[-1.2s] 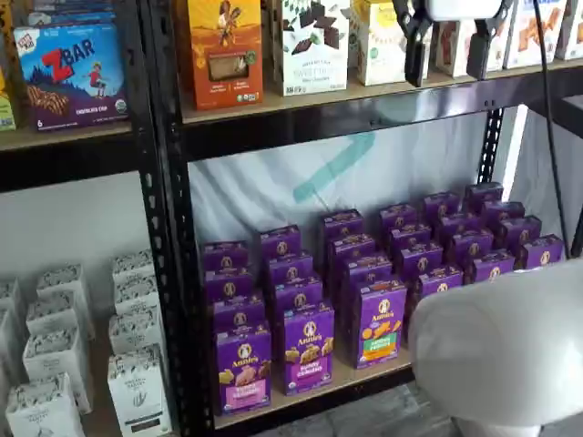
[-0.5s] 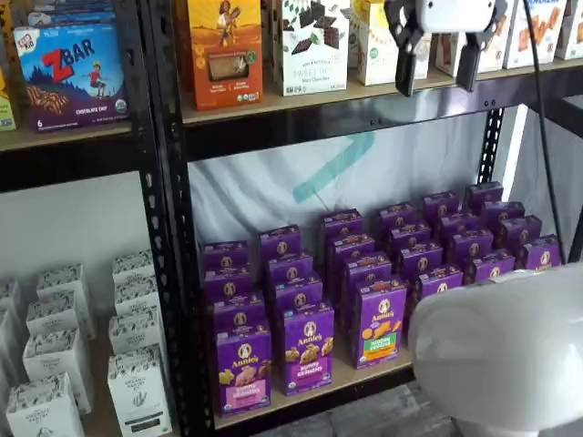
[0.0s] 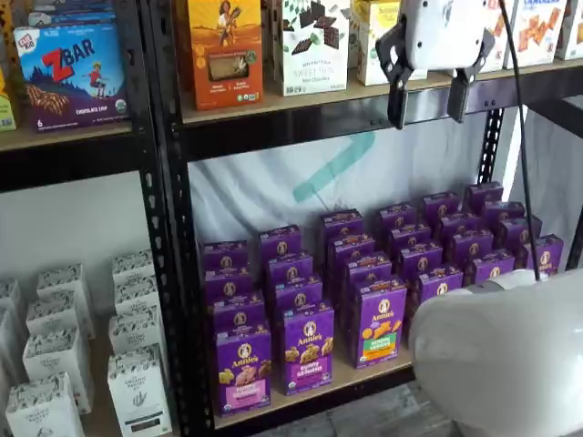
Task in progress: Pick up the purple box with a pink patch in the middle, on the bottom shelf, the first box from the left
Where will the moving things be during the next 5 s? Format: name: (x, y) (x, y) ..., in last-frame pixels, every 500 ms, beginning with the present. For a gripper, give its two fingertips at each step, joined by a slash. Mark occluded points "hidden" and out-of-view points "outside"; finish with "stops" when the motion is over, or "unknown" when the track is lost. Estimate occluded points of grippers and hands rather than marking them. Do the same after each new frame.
white gripper with black fingers: (397, 127)/(456, 121) (387, 168)/(445, 160) (372, 217)/(425, 209) (355, 258)/(407, 249) (350, 286)/(400, 277) (346, 314)/(394, 304) (342, 338)/(388, 327) (334, 358)/(380, 346) (325, 373)/(371, 361) (313, 380)/(359, 369) (300, 381)/(345, 369)

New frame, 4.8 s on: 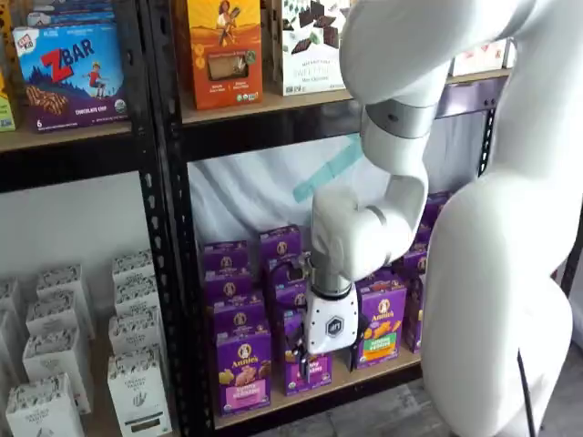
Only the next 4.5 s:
white gripper with black fingers: (305, 382)/(352, 371) (291, 378)/(336, 366) (283, 371)/(328, 361) (277, 366)/(321, 356) (270, 365)/(314, 355) (263, 364)/(307, 353) (261, 363)/(304, 353) (261, 362)/(304, 352) (256, 360)/(299, 350) (249, 357)/(291, 348)

